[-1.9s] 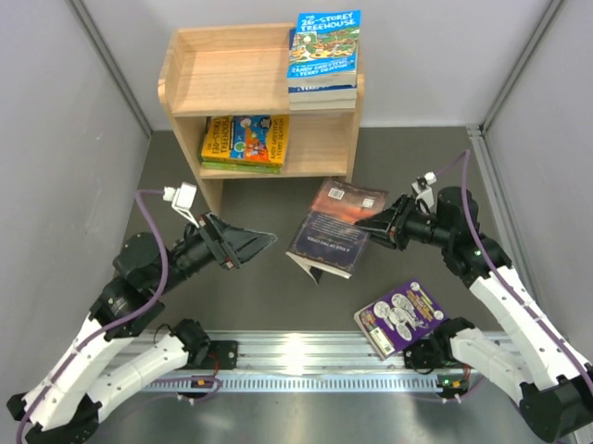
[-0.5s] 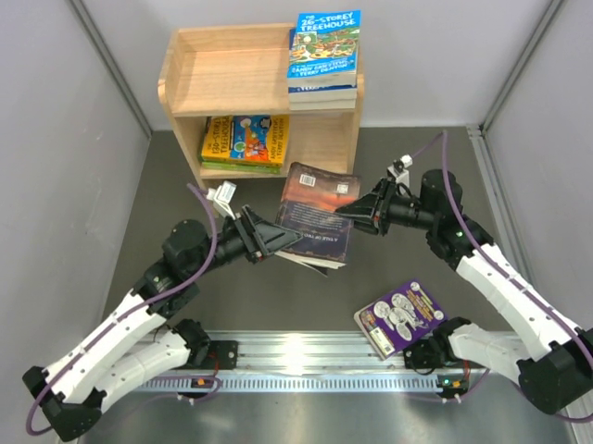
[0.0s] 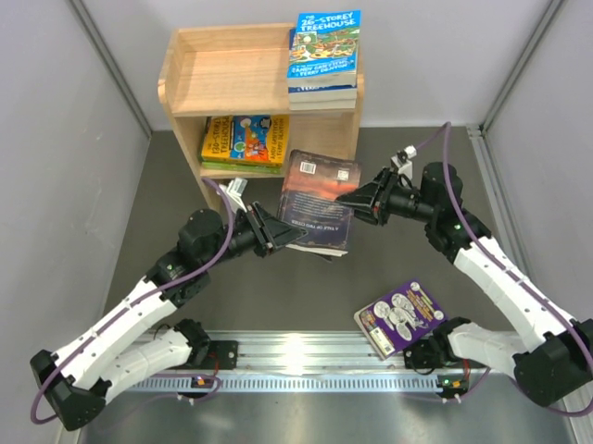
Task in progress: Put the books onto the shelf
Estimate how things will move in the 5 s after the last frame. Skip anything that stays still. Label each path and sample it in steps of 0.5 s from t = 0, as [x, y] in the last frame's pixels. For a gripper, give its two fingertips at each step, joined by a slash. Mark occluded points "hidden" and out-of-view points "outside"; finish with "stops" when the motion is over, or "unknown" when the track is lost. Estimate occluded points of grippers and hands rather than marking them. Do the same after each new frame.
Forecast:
dark paperback book: [318, 203] [324, 192] [295, 158] [257, 108] [228, 79] [212, 66] [213, 72] [213, 78] stops
robot's left gripper: [304, 234]/[306, 231] [307, 221]/[310, 220] [277, 196]/[282, 196] [246, 145]/[253, 146] [218, 131]/[227, 131] [194, 94]/[200, 91] [204, 96]/[205, 91] [204, 109]/[206, 103] [191, 129]/[201, 99] [140, 136]/[163, 107] [159, 208]/[185, 184]
robot's right gripper: [336, 201]/[338, 205] [340, 196]/[342, 210] [338, 199]/[340, 214] [348, 221]/[350, 234] [350, 232]/[353, 244] [355, 248]/[358, 259] [353, 239]/[359, 251] [352, 235]/[358, 247] [354, 233]/[359, 246] [355, 229]/[364, 240] [384, 245]/[410, 259]

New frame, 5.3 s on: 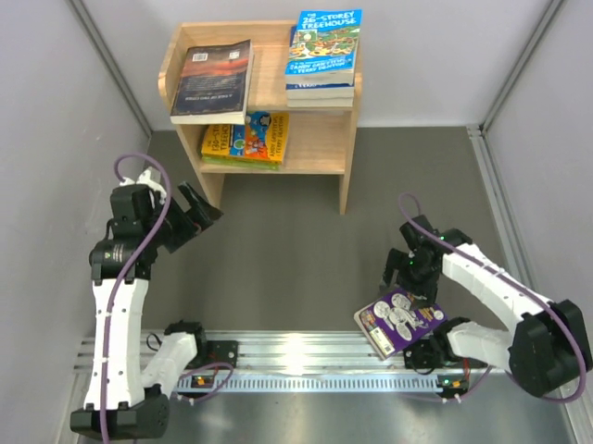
purple paperback book: [401, 319] [398, 323] [360, 310] [321, 297] [302, 290] [300, 288] [296, 289] [295, 277] [292, 251] [284, 235] [277, 220]
robot's left gripper: [195, 232]/[220, 214] [203, 242]/[229, 225] [207, 249]/[233, 234] [226, 264]/[249, 251] [260, 285]/[283, 275] [277, 302]/[297, 288] [290, 301]/[299, 293] [290, 287]/[296, 281] [289, 262]/[296, 258] [264, 254]/[285, 245] [254, 248]/[271, 235]
robot's right gripper: [381, 296]/[408, 308] [368, 312]/[395, 319] [348, 332]/[348, 332] [276, 302]/[303, 297] [330, 297]/[358, 298] [300, 281]/[321, 288] [294, 281]/[310, 288] [299, 286]/[315, 294] [291, 269]/[293, 270] [288, 250]/[292, 251] [281, 230]/[283, 232]

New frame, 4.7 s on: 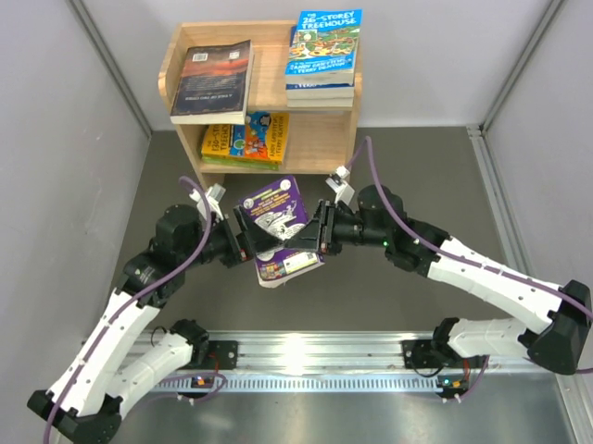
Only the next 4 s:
purple paperback book: [280, 230] [275, 210] [271, 189] [258, 153] [243, 113] [232, 73] [212, 66] stops
robot's left gripper: [262, 252]/[282, 242] [249, 239]/[259, 227] [251, 225]/[251, 209] [252, 201]/[252, 198] [215, 144]/[217, 141] [216, 91]/[222, 87] [180, 77]/[183, 71] [171, 88]/[184, 61] [153, 154]/[183, 135]
robot's right gripper: [286, 245]/[289, 246] [277, 214]/[278, 216] [276, 198]/[274, 201] [278, 192]/[276, 195] [245, 125]/[235, 141] [230, 155]/[228, 174] [270, 147]/[262, 165] [284, 152]/[277, 170] [316, 187]/[326, 190]

